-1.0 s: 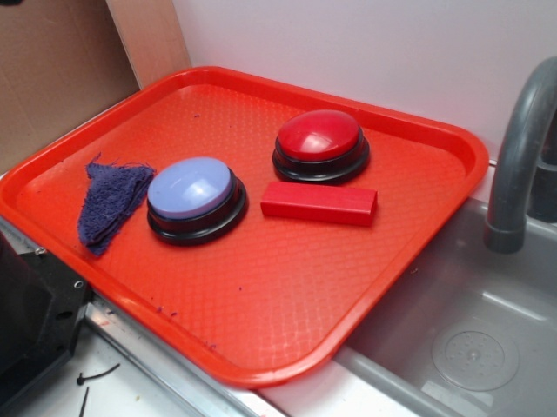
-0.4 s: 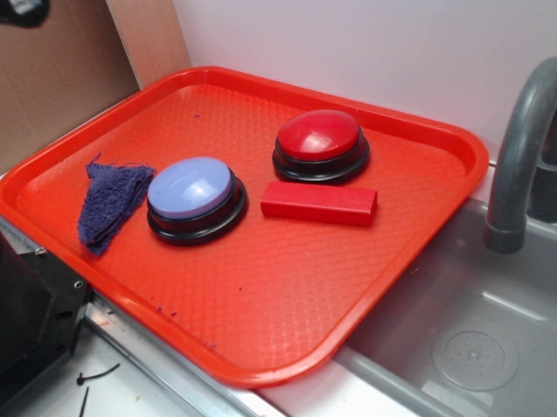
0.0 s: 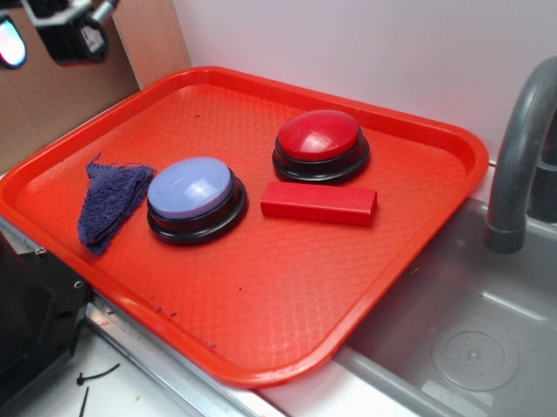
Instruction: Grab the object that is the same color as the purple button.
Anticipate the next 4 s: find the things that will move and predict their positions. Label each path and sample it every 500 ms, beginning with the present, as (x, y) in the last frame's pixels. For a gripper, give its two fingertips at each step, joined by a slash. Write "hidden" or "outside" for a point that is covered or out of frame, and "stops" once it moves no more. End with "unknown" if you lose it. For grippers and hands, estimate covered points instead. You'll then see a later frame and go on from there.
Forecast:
purple cloth: (111, 202) (111, 202) (111, 202) (112, 202) (113, 202) (113, 201) (113, 197) (100, 165) (77, 84)
robot's right gripper: (30, 68)/(97, 62) (57, 130)/(127, 109) (90, 181)/(152, 157) (106, 205)/(162, 179) (112, 204)/(152, 188) (120, 197)/(155, 189) (117, 189)/(147, 184) (106, 146)/(121, 146) (100, 65)/(113, 66)

